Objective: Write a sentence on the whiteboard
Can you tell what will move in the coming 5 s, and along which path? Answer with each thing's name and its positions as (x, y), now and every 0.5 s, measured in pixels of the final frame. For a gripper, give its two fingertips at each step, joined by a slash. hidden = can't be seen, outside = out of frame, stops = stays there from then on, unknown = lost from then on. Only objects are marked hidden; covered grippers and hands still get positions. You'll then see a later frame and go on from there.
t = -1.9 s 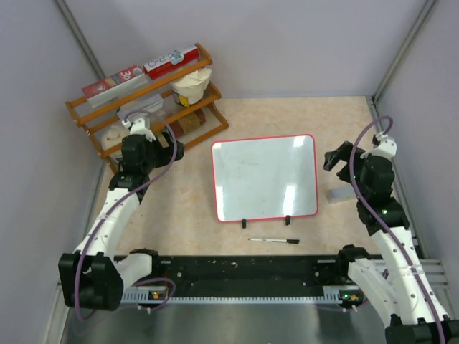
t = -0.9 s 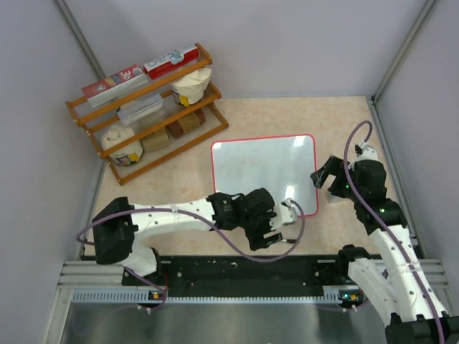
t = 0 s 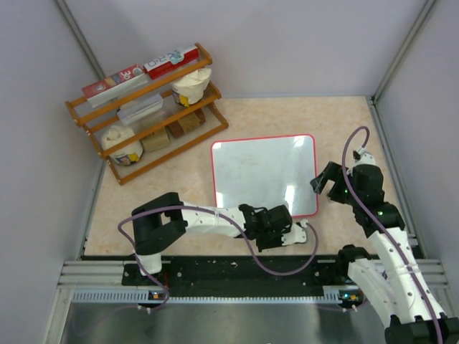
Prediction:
white marker with black cap: hidden (274, 241) (274, 241) (274, 241) (274, 241) (274, 241) (274, 241) (274, 241) (275, 241) (271, 231) (255, 190)
robot's left gripper: (270, 245)/(270, 246) (268, 246)/(268, 246) (268, 228)/(269, 235) (250, 203)/(256, 222) (253, 208)/(256, 234) (255, 224)/(255, 224) (262, 232)/(262, 233) (266, 237)/(265, 245) (267, 240)/(267, 241) (262, 235)/(262, 235) (245, 197)/(245, 197)
robot's right gripper: (313, 181)/(335, 189) (315, 181)/(337, 188) (314, 181)/(337, 188) (309, 184)/(331, 188) (307, 185)/(329, 189) (307, 185)/(329, 189) (307, 185)/(329, 189) (307, 185)/(329, 189) (307, 185)/(329, 189) (307, 185)/(329, 189) (295, 172)/(312, 169)

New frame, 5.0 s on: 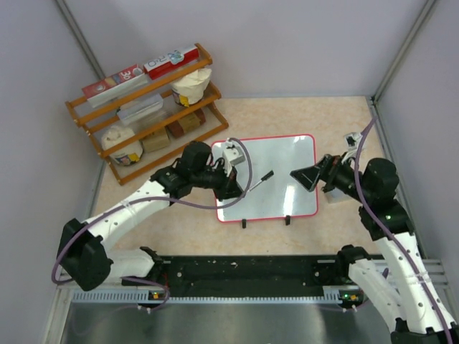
white marker with black cap: (254, 186) (256, 174) (258, 172) (260, 171) (262, 169) (261, 176) (261, 178) (261, 178) (269, 182) (284, 191) (296, 190)
robot's left gripper: (244, 194)/(244, 194) (249, 181)/(249, 181) (251, 180)/(251, 180) (249, 176)/(251, 185) (252, 186)/(252, 186) (246, 193)/(246, 194) (246, 196)/(246, 196) (246, 197)/(246, 197) (243, 191)/(245, 197) (221, 193)/(234, 205) (208, 193)/(227, 200)
robot's right gripper: (292, 171)/(307, 168) (262, 179)/(271, 172) (253, 172)/(256, 168) (255, 168)/(256, 167) (256, 167)/(258, 165) (253, 183)/(260, 168) (249, 187)/(252, 179) (250, 183)/(251, 180) (254, 180)/(254, 179) (276, 187)/(277, 186) (292, 189)/(293, 189)

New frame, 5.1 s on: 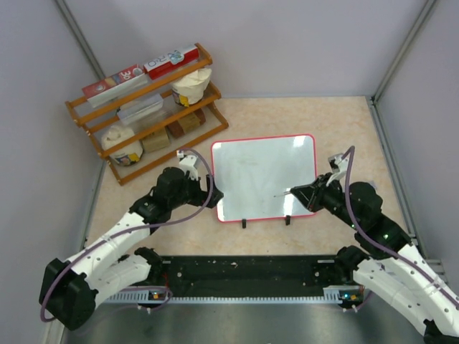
white marker with black cap: (299, 189) (288, 181) (282, 178) (281, 177) (281, 176) (281, 176) (280, 175) (280, 174) (280, 173) (280, 172) (280, 168)
robot's left gripper: (201, 189)/(222, 194) (200, 173)/(215, 176) (216, 170)/(223, 174) (223, 170)/(224, 171) (223, 174)/(223, 174) (224, 177)/(224, 177) (228, 182)/(228, 182) (225, 186)/(225, 187) (222, 191)/(225, 194) (213, 182)/(223, 188) (213, 187)/(221, 192)
robot's right gripper: (292, 189)/(293, 188) (282, 178)/(283, 178) (277, 175)/(277, 174) (277, 173)/(278, 173) (277, 173)/(278, 172) (277, 173)/(278, 172) (276, 172)/(277, 172) (276, 172)/(277, 171) (276, 170)/(277, 170) (276, 170)/(277, 169) (275, 165)/(276, 164)

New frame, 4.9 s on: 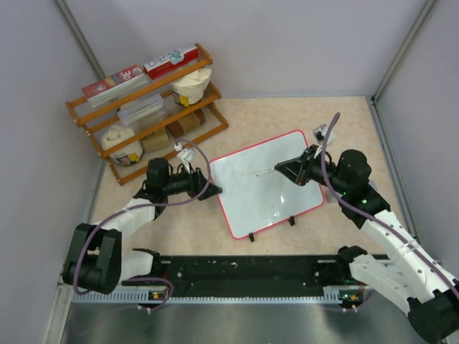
white marker with black cap: (280, 168) (274, 167) (273, 166) (270, 164) (266, 163) (256, 162) (249, 153) (250, 151) (250, 157) (251, 161) (251, 162)
robot's right gripper: (276, 165)/(277, 165) (269, 165)/(270, 164) (270, 164)/(271, 163) (268, 162)/(269, 161) (260, 160)/(261, 159) (247, 160)/(248, 159) (241, 152)/(242, 151) (242, 151)/(243, 150) (242, 156)/(243, 155) (243, 163)/(244, 162) (243, 163)/(244, 162)

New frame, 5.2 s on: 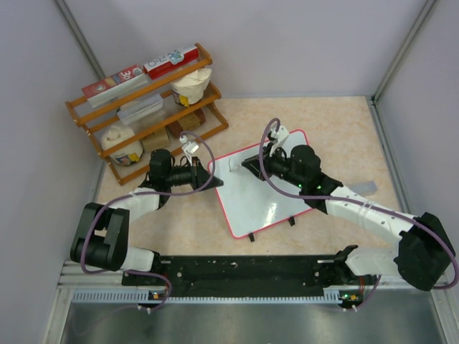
white marker with black cap: (251, 162) (251, 157) (250, 157) (251, 156) (253, 154) (254, 151) (254, 148) (254, 150) (255, 154) (256, 158) (259, 157)
robot's right gripper: (243, 162)/(244, 161) (244, 157)/(245, 156) (243, 157)/(244, 156) (244, 156)/(245, 155) (246, 154)/(247, 153) (247, 152)/(248, 151) (248, 146)/(249, 145) (247, 148)/(249, 147) (247, 152)/(249, 151) (249, 157)/(250, 156) (251, 159)/(252, 158)

